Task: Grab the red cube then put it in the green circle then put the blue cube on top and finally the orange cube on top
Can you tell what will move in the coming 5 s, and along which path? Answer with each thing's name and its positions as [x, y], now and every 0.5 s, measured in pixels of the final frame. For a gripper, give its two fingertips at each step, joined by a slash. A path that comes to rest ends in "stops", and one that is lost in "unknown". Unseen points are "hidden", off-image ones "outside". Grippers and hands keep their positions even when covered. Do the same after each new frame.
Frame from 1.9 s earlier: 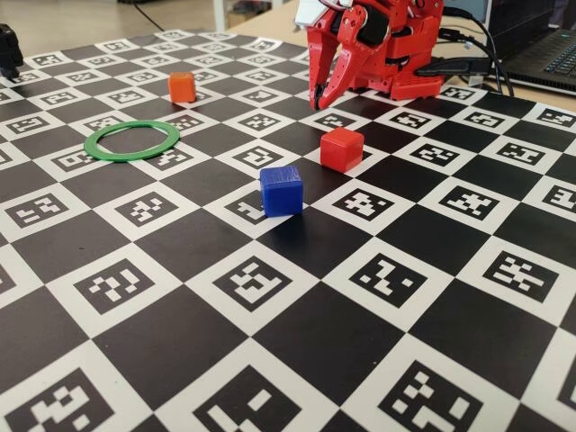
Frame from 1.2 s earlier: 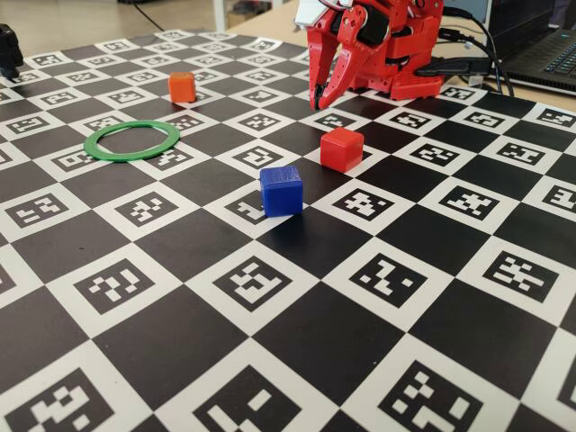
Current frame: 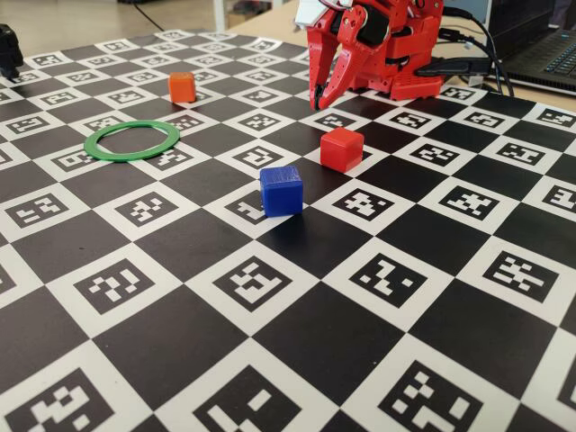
red robot gripper: [321, 108]/[314, 108] [322, 109]/[316, 110] [328, 71]/[323, 72] [331, 35]/[333, 37] [325, 10]/[350, 13] [317, 39]/[360, 36] [318, 92]/[367, 78] [320, 129]/[368, 110] [316, 154]/[363, 134] [307, 166]/[356, 145] [315, 171]/[352, 150]

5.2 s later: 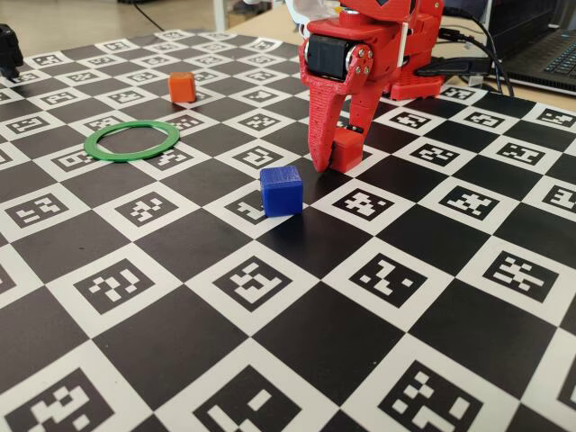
red cube: [342, 149] [342, 150] [318, 110] [277, 53] [204, 46] [156, 66] [137, 97] [130, 107] [132, 117] [133, 126] [131, 127]
red robot gripper: [321, 171]/[352, 151] [327, 172]/[351, 151] [305, 130]/[328, 112] [264, 72]/[288, 57] [185, 65]/[217, 52] [135, 83]/[172, 72] [116, 113]/[153, 101] [110, 122]/[147, 111] [111, 133]/[148, 122] [111, 142]/[150, 131] [104, 144]/[152, 131]

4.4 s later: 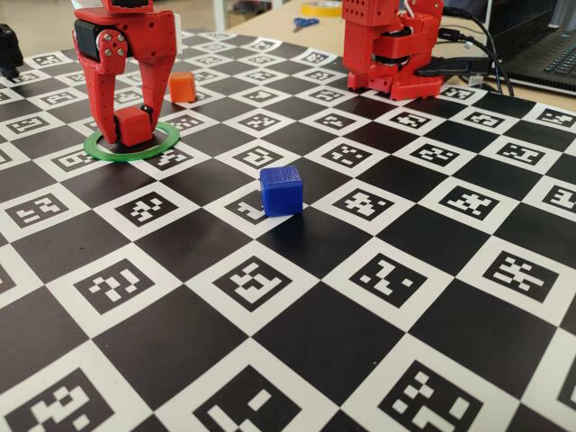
red robot gripper: [112, 142]/[149, 131] [106, 144]/[152, 131] [99, 145]/[154, 131] [68, 97]/[143, 95] [54, 0]/[141, 13] [117, 3]/[212, 21] [180, 7]/[284, 28] [210, 49]/[313, 60] [222, 119]/[317, 118] [223, 163]/[313, 158] [220, 182]/[311, 177]

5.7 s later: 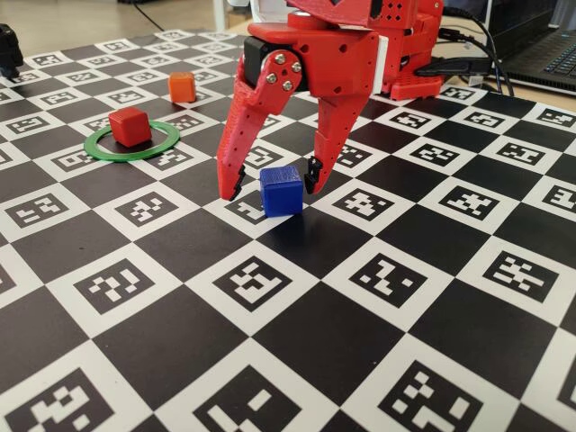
blue cube: [281, 191] [281, 191] [285, 189] [286, 165] [262, 100] [188, 51] [145, 43] [125, 47] [126, 61] [124, 81] [123, 91]
red robot gripper: [229, 199]/[312, 193] [252, 202]/[312, 193] [259, 199]/[310, 192] [262, 177]/[309, 164] [243, 112]/[284, 96] [169, 58]/[210, 49] [125, 49]/[167, 43] [105, 53]/[148, 49] [107, 67]/[148, 61] [104, 88]/[145, 81] [104, 98]/[144, 91]

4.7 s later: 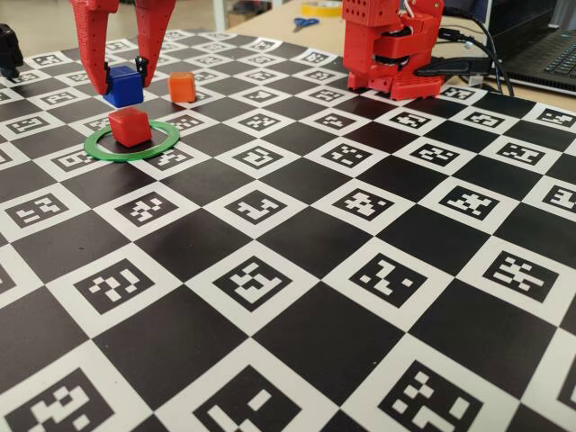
blue cube: [122, 86] [124, 95] [124, 96] [129, 98] stops
red robot gripper: [103, 94]/[143, 87] [104, 102]/[145, 94] [104, 103]/[145, 96] [107, 110]/[149, 101] [86, 112]/[150, 103] [89, 77]/[162, 73] [100, 34]/[176, 36] [109, 4]/[188, 11] [117, 24]/[192, 33] [124, 43]/[195, 56] [131, 70]/[201, 78]

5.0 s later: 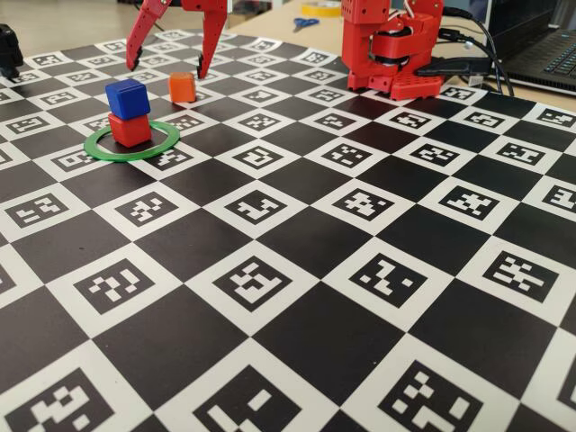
orange cube: [182, 87] [182, 87] [182, 87] [183, 87] [188, 87] [186, 64] [170, 51] [144, 45] [118, 39] [123, 58] [121, 64]
red robot gripper: [131, 70]/[201, 78] [134, 85]/[203, 91] [147, 88]/[200, 90] [160, 90]/[199, 90] [171, 91]/[203, 88] [168, 70]/[202, 65] [149, 57]/[187, 52] [121, 51]/[163, 47] [93, 44]/[139, 41] [100, 66]/[142, 59] [98, 71]/[141, 65]

